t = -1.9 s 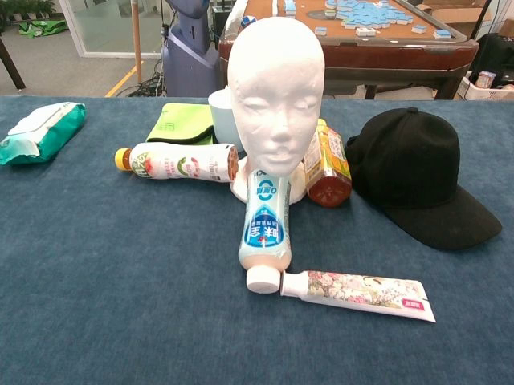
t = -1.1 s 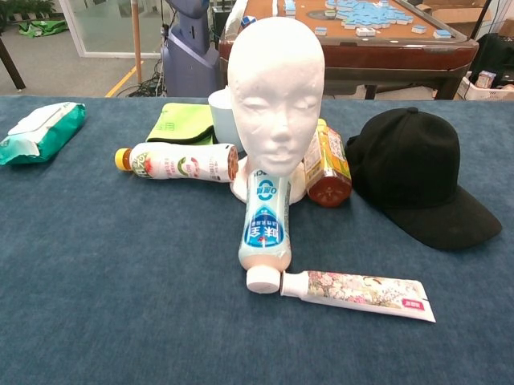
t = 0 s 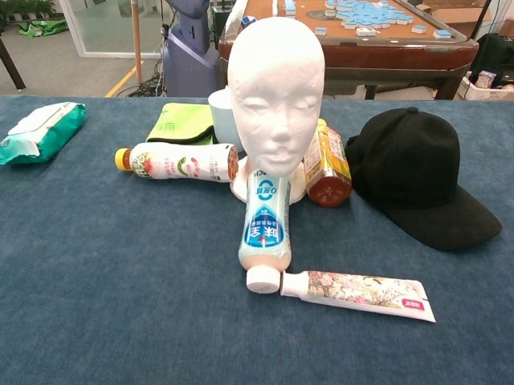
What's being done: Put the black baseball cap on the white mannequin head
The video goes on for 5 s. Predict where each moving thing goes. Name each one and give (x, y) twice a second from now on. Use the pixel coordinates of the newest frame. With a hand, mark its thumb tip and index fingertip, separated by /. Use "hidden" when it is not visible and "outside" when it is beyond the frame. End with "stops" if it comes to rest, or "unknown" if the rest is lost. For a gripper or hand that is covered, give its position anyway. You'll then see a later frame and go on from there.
black baseball cap: (418, 177) (418, 177) (418, 177) (418, 177) (418, 177) (418, 177) (418, 177) (415, 174) (411, 162) (400, 145) (390, 134)
right robot hand: outside (512, 234)/(512, 205) (510, 240)/(498, 211) (508, 243)/(495, 216) (500, 244)/(488, 214) (499, 246)/(486, 217) (497, 244)/(483, 214) (491, 232)/(478, 202) (484, 211)/(476, 179) (468, 174)/(457, 141) (448, 158)/(432, 123)

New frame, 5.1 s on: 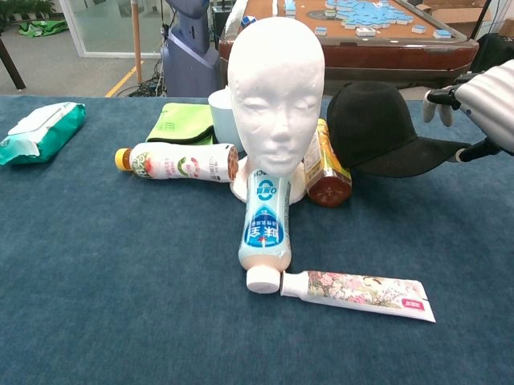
black baseball cap: (388, 132) (390, 111) (393, 101) (395, 77) (378, 41) (362, 11) (336, 1) (305, 0) (309, 24) (319, 50) (312, 59)
right robot hand: (443, 156)/(426, 120) (439, 147)/(448, 134) (445, 134)/(455, 121) (447, 99)/(456, 85) (431, 61)/(437, 45) (421, 29)/(426, 13) (398, 5)/(403, 2) (383, 4)/(387, 0) (402, 45)/(401, 24) (417, 91)/(415, 69) (404, 108)/(403, 87)

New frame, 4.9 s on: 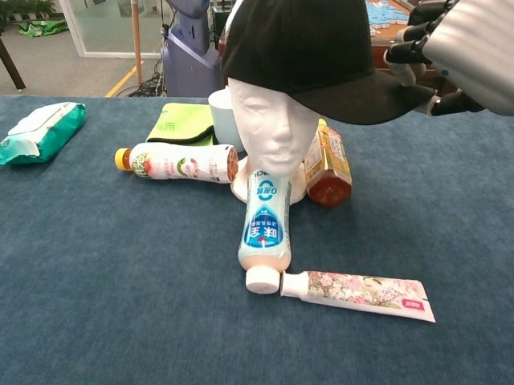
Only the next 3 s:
black baseball cap: (314, 55) (302, 72) (295, 85) stops
right robot hand: (410, 104)/(409, 83) (380, 122)/(379, 102) (371, 143)/(333, 86) (389, 153)/(329, 73) (459, 150)/(390, 63) outside outside

